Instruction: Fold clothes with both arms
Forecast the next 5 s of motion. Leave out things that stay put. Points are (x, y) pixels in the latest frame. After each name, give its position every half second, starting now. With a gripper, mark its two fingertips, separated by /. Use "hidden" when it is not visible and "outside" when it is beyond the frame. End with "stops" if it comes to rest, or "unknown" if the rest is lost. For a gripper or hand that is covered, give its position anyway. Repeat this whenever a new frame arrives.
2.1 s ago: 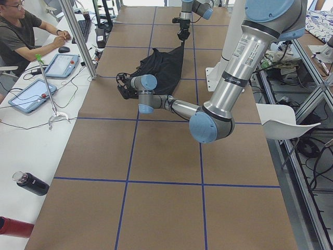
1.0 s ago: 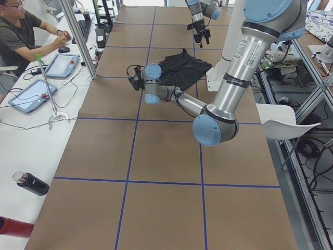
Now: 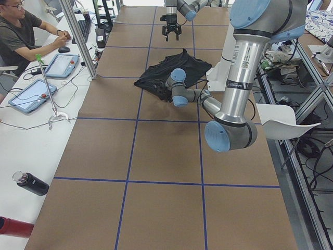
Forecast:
black garment: (175, 73) (175, 73) (175, 73) (175, 73) (175, 73) (169, 75) (160, 79) (155, 80) stops
robot's left gripper: (166, 100)/(160, 91) (165, 101)/(160, 94) (167, 101)/(161, 94) (169, 101)/(164, 94) (167, 97)/(167, 96) (155, 92)/(155, 92) (128, 85)/(127, 85) (118, 85)/(117, 79) (131, 92)/(130, 79) (137, 100)/(136, 86) (144, 109)/(142, 95)
robot's right gripper: (167, 42)/(177, 41) (167, 42)/(177, 41) (167, 42)/(177, 42) (167, 43)/(177, 42) (167, 43)/(177, 42) (166, 42)/(176, 41) (165, 41)/(175, 40) (162, 41)/(172, 41) (166, 52)/(173, 51) (176, 64)/(175, 60) (181, 70)/(177, 65)

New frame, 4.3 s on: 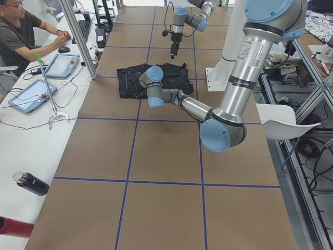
robot's left gripper: (135, 95)/(134, 82) (140, 105)/(139, 92) (146, 110)/(143, 97) (146, 112)/(144, 98) stops
robot's right gripper: (172, 59)/(175, 56) (179, 68)/(175, 63) (182, 71)/(180, 68) (184, 72)/(181, 69) (180, 70)/(180, 70) (179, 65)/(179, 65) (183, 65)/(183, 65) (184, 66)/(181, 63) (176, 68)/(174, 64) (173, 73)/(171, 70) (172, 73)/(171, 71)

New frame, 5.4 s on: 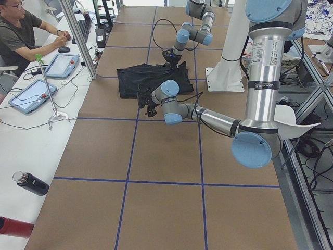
robot's right gripper: (171, 71)/(171, 71) (171, 66)/(171, 66) (172, 62)/(172, 62) (170, 60)/(170, 60) (169, 60)/(169, 59) (170, 62)/(170, 58) (175, 65)/(178, 62) (178, 65)/(182, 63) stops

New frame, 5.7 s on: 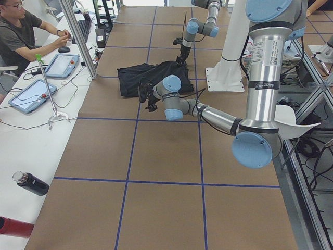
robot's right gripper: (178, 67)/(182, 64) (178, 67)/(182, 65) (179, 67)/(179, 67) (181, 63)/(181, 63) (182, 60)/(182, 60) (181, 61)/(182, 60) (177, 65)/(183, 62) (176, 66)/(183, 63) (176, 68)/(183, 65) (177, 68)/(182, 66) (179, 68)/(180, 68)

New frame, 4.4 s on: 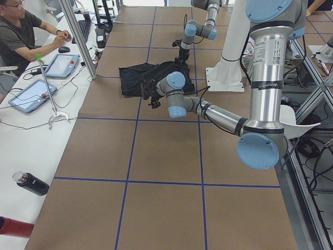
black garment: (157, 79) (157, 79) (157, 78) (157, 78) (158, 78) (158, 78) (158, 78) (159, 78) (162, 77) (168, 75) (174, 74)
robot's left gripper: (149, 104)/(147, 90) (149, 104)/(147, 90) (150, 103)/(147, 89) (156, 96)/(150, 82) (177, 90)/(169, 79) (191, 90)/(182, 81) (193, 90)/(185, 83) (195, 91)/(188, 85) (193, 87)/(192, 87) (200, 75)/(200, 75) (207, 63)/(207, 63)
robot's right gripper: (177, 68)/(182, 66) (179, 68)/(180, 67) (179, 67)/(180, 66) (179, 64)/(180, 64) (181, 62)/(181, 62) (181, 62)/(182, 62) (181, 62)/(182, 62) (181, 62)/(182, 61) (182, 62)/(182, 61) (184, 58)/(184, 58) (193, 51)/(194, 50)

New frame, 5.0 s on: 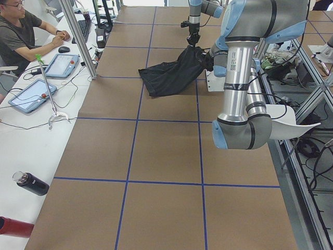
robot's left gripper: (207, 64)/(206, 64) (208, 59)/(208, 59) (200, 56)/(200, 56) (187, 64)/(186, 64) (175, 70)/(174, 70) (153, 82)/(152, 80) (140, 94)/(134, 83) (139, 90)/(135, 78) (135, 103)/(138, 90) (126, 137)/(135, 124) (127, 172)/(139, 159)
robot's right gripper: (193, 51)/(193, 51) (199, 46)/(200, 46) (192, 44)/(192, 44) (177, 50)/(177, 49) (168, 56)/(169, 56) (153, 63)/(154, 63) (138, 61)/(143, 59) (135, 50)/(142, 47) (138, 31)/(142, 27) (145, 18)/(147, 13) (154, 12)/(154, 8)

